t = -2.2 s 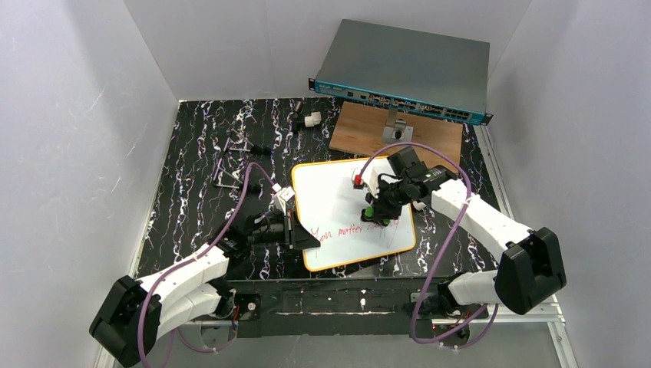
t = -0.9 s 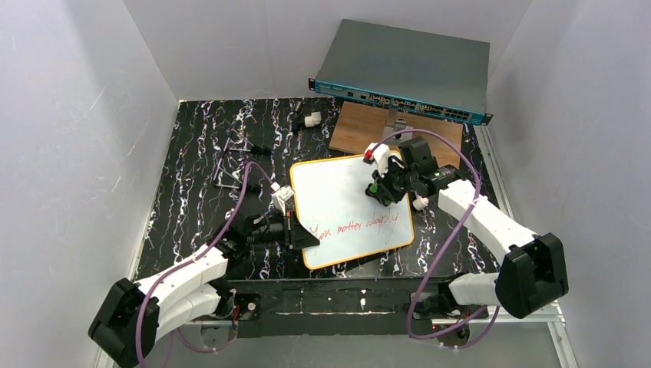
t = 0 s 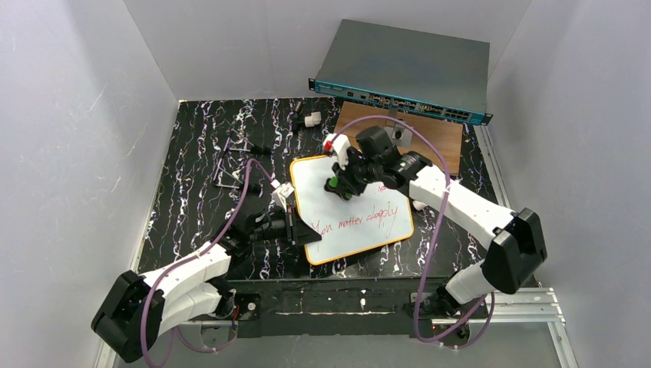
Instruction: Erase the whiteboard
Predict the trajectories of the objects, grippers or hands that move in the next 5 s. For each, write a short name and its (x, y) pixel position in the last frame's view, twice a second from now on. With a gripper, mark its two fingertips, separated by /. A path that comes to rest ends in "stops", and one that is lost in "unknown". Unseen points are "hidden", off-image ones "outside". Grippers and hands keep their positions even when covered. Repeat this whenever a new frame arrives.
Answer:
green and black eraser: (339, 189) (348, 188) (361, 174) (359, 180) (369, 194) (375, 206) (378, 199) (382, 195) (378, 203) (375, 208) (384, 199)
robot's right gripper: (339, 187)/(339, 186) (377, 176)/(377, 176) (332, 174)/(332, 173) (367, 183)/(368, 183) (376, 187)/(376, 186) (373, 206)/(373, 205) (378, 196)/(379, 195) (380, 195)/(380, 194) (375, 207)/(375, 206) (383, 198)/(384, 197) (394, 187)/(395, 187)

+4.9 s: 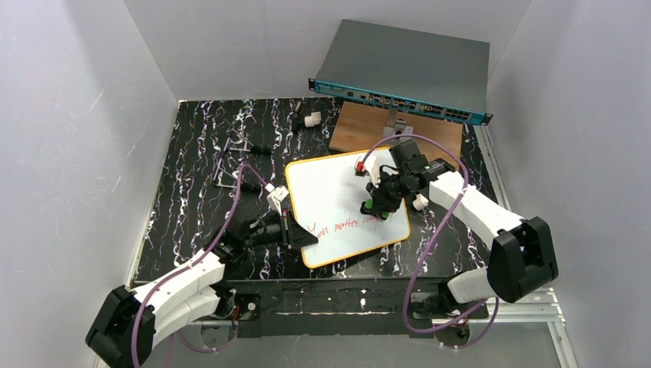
green and black eraser: (374, 209) (388, 195) (395, 192) (383, 201) (378, 204) (396, 186) (402, 185) (395, 193) (393, 197) (368, 195) (371, 168)
robot's right gripper: (374, 209)/(375, 208) (389, 195)/(389, 195) (397, 189)/(397, 188) (381, 201)/(382, 200) (385, 197)/(386, 196) (400, 181)/(400, 181) (383, 195)/(384, 194) (387, 198)/(387, 197) (401, 191)/(402, 191) (355, 195)/(355, 194) (376, 157)/(377, 156)

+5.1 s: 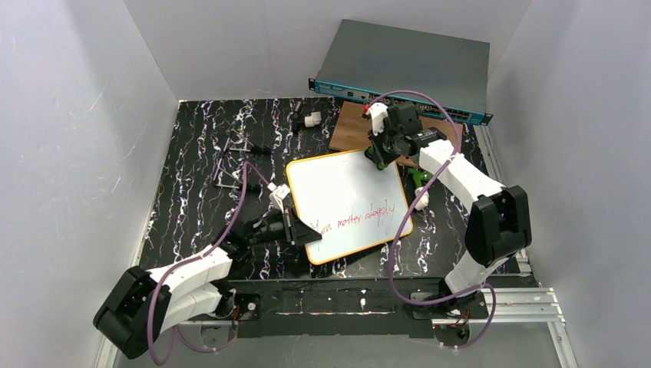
yellow-framed whiteboard: (349, 204) (349, 206) (344, 205) (317, 191) (302, 184) (297, 184) (295, 185) (296, 186) (298, 187) (301, 188) (315, 194)
green and black eraser: (376, 158) (352, 179) (370, 199) (370, 236) (354, 248) (350, 246) (352, 236) (350, 226) (351, 226) (352, 227) (357, 239)
robot's left gripper: (321, 235)/(322, 236) (322, 237)/(322, 237) (317, 236)/(318, 236) (293, 225)/(294, 225) (276, 218)/(277, 219) (272, 219)/(274, 219) (272, 219)/(274, 220) (276, 219)/(277, 220) (278, 221)/(279, 221) (281, 219)/(282, 220) (287, 223)/(288, 223)
robot's right gripper: (376, 157)/(377, 157) (318, 193)/(319, 192) (361, 208)/(362, 207) (366, 235)/(366, 234) (352, 251)/(352, 244) (351, 260)/(350, 241) (350, 249)/(354, 230) (342, 240)/(352, 226) (340, 229)/(353, 217) (352, 229)/(355, 211) (371, 231)/(368, 200)

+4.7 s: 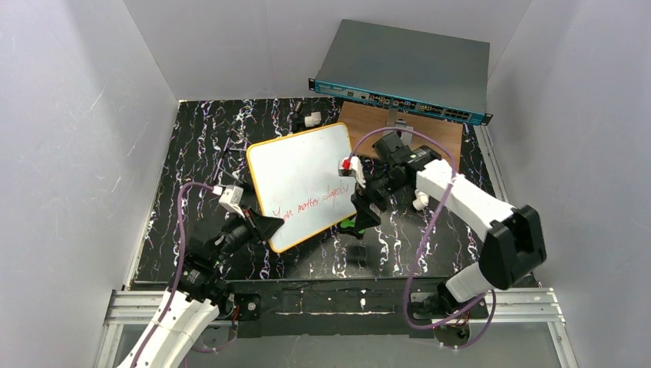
yellow-framed whiteboard: (304, 187) (322, 198) (339, 200) (354, 197) (359, 201) (360, 206) (378, 207) (399, 206) (414, 205) (419, 204) (419, 204)
green and black eraser: (352, 228) (360, 245) (362, 254) (360, 255) hidden hidden (360, 256) stops
robot's left gripper: (282, 218)/(283, 219) (287, 224)/(288, 225) (298, 224)/(299, 225) (307, 217)/(307, 218) (310, 216)/(311, 217) (309, 210)/(310, 212) (307, 192)/(313, 201) (303, 204)/(320, 211) (331, 233)/(360, 239) (351, 244)/(370, 249) (352, 243)/(372, 249)
robot's right gripper: (354, 228)/(356, 209) (372, 232)/(368, 202) (378, 193)/(378, 159) (376, 167)/(381, 143) (375, 176)/(375, 164) (368, 181)/(368, 180) (389, 184)/(389, 183) (417, 177)/(418, 177) stops

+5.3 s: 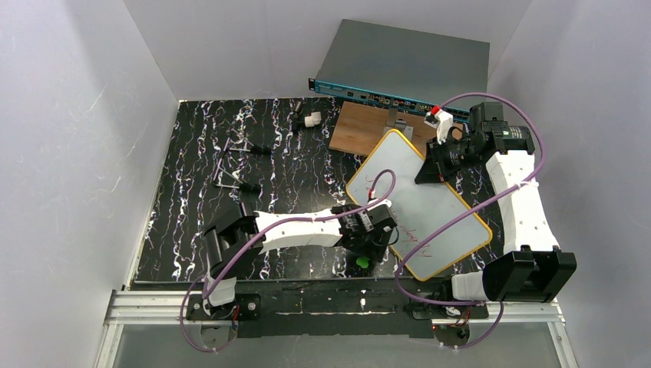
yellow-framed whiteboard: (419, 204) (419, 204) (418, 204) (394, 202) (374, 197) (364, 194) (363, 196) stops
green and black eraser: (364, 258) (364, 259) (362, 257) (326, 233) (307, 211) (301, 201) (302, 212) (306, 202) (305, 205) (301, 219) (305, 204)
robot's left gripper: (360, 249)/(378, 256) (360, 254)/(373, 259) (365, 254)/(367, 255) (323, 230)/(325, 232) (296, 201)/(299, 202) (302, 199)/(304, 199) (302, 214)/(304, 214) (307, 196)/(309, 197) (301, 205)/(303, 206) (298, 219)/(301, 220) (303, 198)/(305, 199)
robot's right gripper: (416, 179)/(417, 179) (416, 179)/(417, 179) (415, 180)/(416, 179) (383, 177)/(384, 176) (347, 167)/(348, 167) (348, 169)/(348, 169) (346, 173)/(346, 172) stops

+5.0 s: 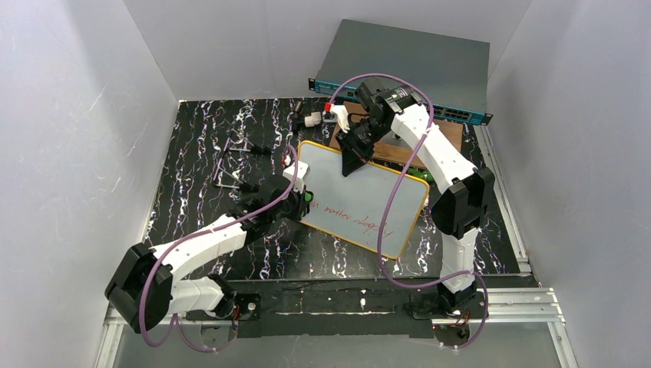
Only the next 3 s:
green and black eraser: (305, 203) (301, 213) (298, 220) (298, 216) (300, 212) (303, 224) (307, 210)
robot's left gripper: (303, 201)/(305, 202) (298, 211)/(300, 212) (294, 224)/(296, 225) (296, 207)/(298, 208) (300, 218)/(302, 219) (304, 220)/(305, 221) (306, 212)/(308, 212)

